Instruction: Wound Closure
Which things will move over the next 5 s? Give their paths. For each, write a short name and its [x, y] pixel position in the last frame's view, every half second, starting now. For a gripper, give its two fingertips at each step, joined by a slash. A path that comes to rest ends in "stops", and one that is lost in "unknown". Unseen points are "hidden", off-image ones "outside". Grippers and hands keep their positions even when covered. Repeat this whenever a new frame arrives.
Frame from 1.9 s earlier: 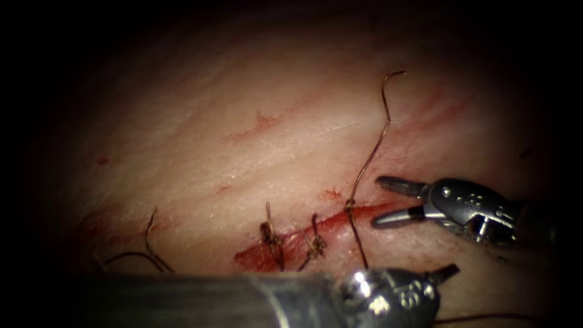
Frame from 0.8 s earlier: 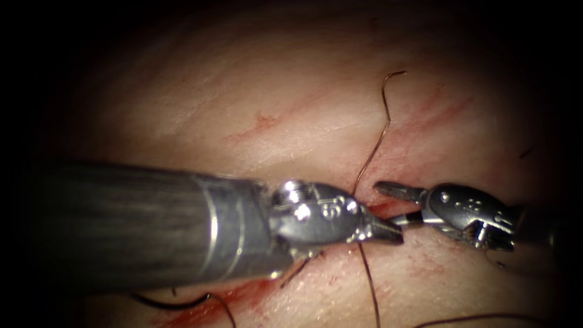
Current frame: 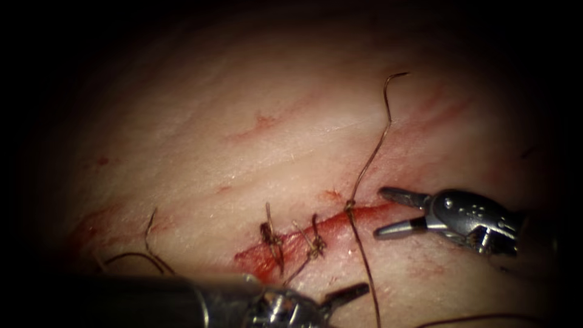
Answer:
curved suture needle: hidden hidden hidden [130, 297] [145, 296] [159, 293] [158, 284] [159, 285] [174, 278] [210, 261] [207, 225]
long brown suture thread: [378, 235] [379, 235] [384, 237] [387, 239] [379, 234] [365, 223] [360, 210] [361, 212] [365, 194] [376, 143] [373, 136]
curved thread offcut: [125, 274] [125, 274] [125, 274] [125, 274] [123, 273] [121, 270] [120, 269] [120, 269] [128, 265] [146, 255] [147, 243]
bent thread offcut: [157, 245] [157, 245] [157, 245] [157, 245] [157, 245] [157, 245] [157, 245] [157, 245] [169, 242] [200, 234] [194, 215]
left gripper: [367, 288]/[356, 327] [389, 269]/[383, 314] [409, 271]/[404, 309] [431, 320]/[426, 326] [404, 268]/[405, 276] [367, 184]/[369, 197] [362, 159]/[365, 173] [365, 162]/[367, 175] [376, 140]/[380, 162] [400, 87]/[409, 131] [392, 73]/[398, 105]
right gripper: [379, 191]/[374, 234] [382, 193]/[376, 235] [380, 194]/[374, 237] [378, 196]/[374, 239] [377, 188]/[372, 233] [360, 177]/[355, 223] [323, 172]/[315, 215] [323, 170]/[314, 214] [301, 184]/[293, 227] [293, 204]/[290, 249] [297, 207]/[293, 252]

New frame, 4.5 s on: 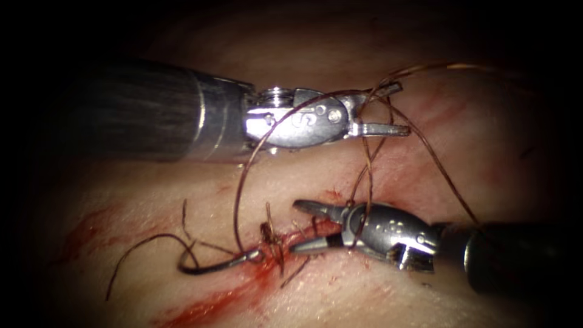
curved suture needle: [210, 261] [207, 225] [203, 189] [201, 162] [204, 167] [152, 201] [122, 231] [131, 248] [139, 265] [153, 266] [164, 261]
long brown suture thread: [376, 143] [373, 136] [370, 129] [368, 127] [367, 144] [349, 188] [340, 225] [346, 244] [352, 263] [362, 259] [366, 256]
curved thread offcut: [146, 255] [147, 243] [148, 232] [148, 222] [148, 222] [152, 220] stops
bent thread offcut: [200, 234] [194, 215] [188, 195] [184, 179] stops
left gripper: [400, 87]/[409, 131] [392, 73]/[398, 105] [384, 60]/[387, 79] [372, 58]/[373, 67] [346, 105]/[348, 113] [299, 174]/[302, 184] [302, 217]/[306, 227] [349, 230]/[352, 240] [396, 243]/[399, 253] [416, 241]/[417, 251] [423, 235]/[425, 245]
right gripper: [293, 204]/[290, 249] [297, 207]/[293, 252] [301, 209]/[296, 255] [306, 206]/[298, 252] [314, 179]/[295, 226] [315, 185]/[293, 231] [339, 193]/[315, 234] [382, 186]/[352, 220] [424, 179]/[390, 206] [421, 176]/[389, 190] [431, 176]/[402, 185]

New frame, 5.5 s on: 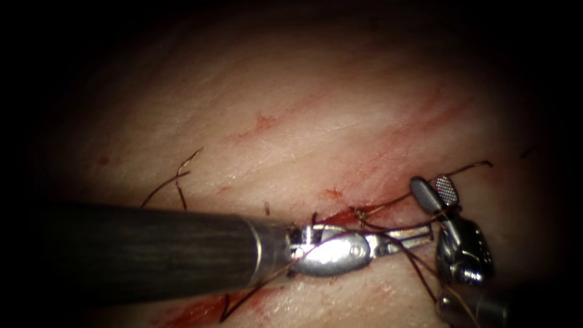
curved suture needle: [174, 257] [183, 256] [190, 256] [194, 260] [189, 264] [178, 274] [163, 281] [150, 280] [164, 249] [177, 217] [187, 196]
long brown suture thread: [371, 253] [376, 253] [380, 252] [379, 251] [372, 251] [363, 252] [346, 254] [307, 246] [314, 196] [320, 145] [326, 117]
curved thread offcut: [158, 220] [163, 221] [169, 222] [174, 223] stops
left gripper: [430, 229]/[432, 239] [440, 228]/[441, 238] [446, 224]/[448, 234] [447, 217]/[450, 228] [436, 223]/[438, 233] [423, 229]/[424, 239] [394, 233]/[396, 243] [343, 188]/[345, 198] [343, 120]/[345, 128] [343, 52]/[344, 59] [346, 9]/[347, 15]
right gripper: [441, 177]/[415, 179] [448, 181]/[422, 184] [448, 177]/[424, 181] [440, 163]/[417, 166] [423, 160]/[399, 161] [408, 149]/[381, 152] [396, 155]/[389, 157] [368, 190]/[362, 197] [361, 219]/[356, 227] [354, 248]/[351, 258] [350, 275]/[348, 283]

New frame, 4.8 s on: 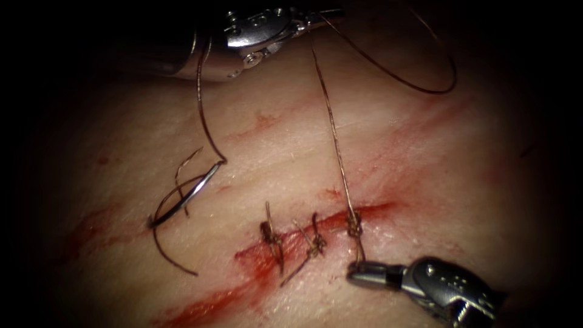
curved suture needle: [185, 199] [189, 191] [193, 184] [196, 177] [193, 170] [189, 163] [192, 172] [190, 188] [186, 206] [188, 216] [191, 214]
long brown suture thread: [324, 115] [329, 120] [334, 126] [337, 131] [333, 132] [329, 133] [323, 136] stops
left gripper: [343, 11]/[343, 17] [351, 7]/[352, 12] [359, 3]/[360, 6] [365, 1]/[365, 3] [356, 4]/[357, 9] [348, 8]/[349, 14] [343, 5]/[344, 12] [342, 1]/[343, 8] [352, 0]/[354, 7] [369, 1]/[371, 10] [378, 1]/[380, 7]
right gripper: [350, 266]/[348, 276] [349, 287]/[348, 295] [349, 308]/[348, 313] [351, 326]/[350, 327] [360, 327]/[358, 327] [370, 327]/[366, 327] [369, 234]/[364, 262] [353, 154]/[347, 200] [327, 138]/[318, 180] [311, 142]/[302, 183] [299, 155]/[289, 196]

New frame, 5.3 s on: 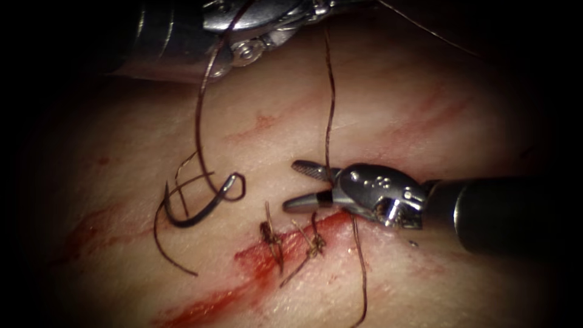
curved suture needle: [197, 208] [198, 211] [198, 218] [197, 220] [190, 218] [173, 204] [148, 180] [124, 157] [114, 148] stops
long brown suture thread: [327, 137] [324, 140] [328, 141] [325, 138] [310, 115] [295, 98] [279, 84] [264, 69] [258, 64] stops
left gripper: [381, 0]/[383, 3] [381, 0]/[383, 9] [385, 0]/[387, 8] [385, 0]/[387, 7] [370, 0]/[372, 8] [329, 3]/[333, 19] [270, 8]/[279, 37] [210, 13]/[224, 56] [224, 77]/[236, 129] [286, 180]/[293, 240] [339, 262]/[341, 327]
right gripper: [293, 164]/[283, 207] [291, 157]/[281, 200] [291, 156]/[281, 197] [293, 162]/[283, 199] [293, 164]/[289, 183] [314, 168]/[310, 186] [348, 175]/[342, 202] [383, 181]/[374, 217] [404, 189]/[394, 230] [416, 197]/[406, 240] [427, 204]/[417, 250]

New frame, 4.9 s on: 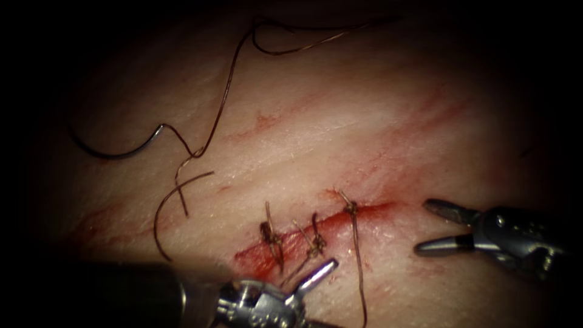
left gripper: [335, 262]/[338, 327] [352, 261]/[353, 325] [376, 261]/[380, 323] [371, 258]/[374, 300] [366, 256]/[368, 276] [361, 242]/[363, 254] [361, 227]/[363, 238] [367, 219]/[369, 231] [368, 220]/[371, 231] [340, 198]/[343, 210] [270, 136]/[274, 148]
right gripper: [425, 203]/[415, 249] [433, 206]/[423, 254] [426, 215]/[415, 262] [414, 217]/[406, 264] [401, 218]/[397, 265] [373, 214]/[372, 263] [339, 206]/[340, 256] [311, 199]/[315, 244] [296, 200]/[298, 229] [322, 195]/[318, 220] [397, 174]/[385, 220]

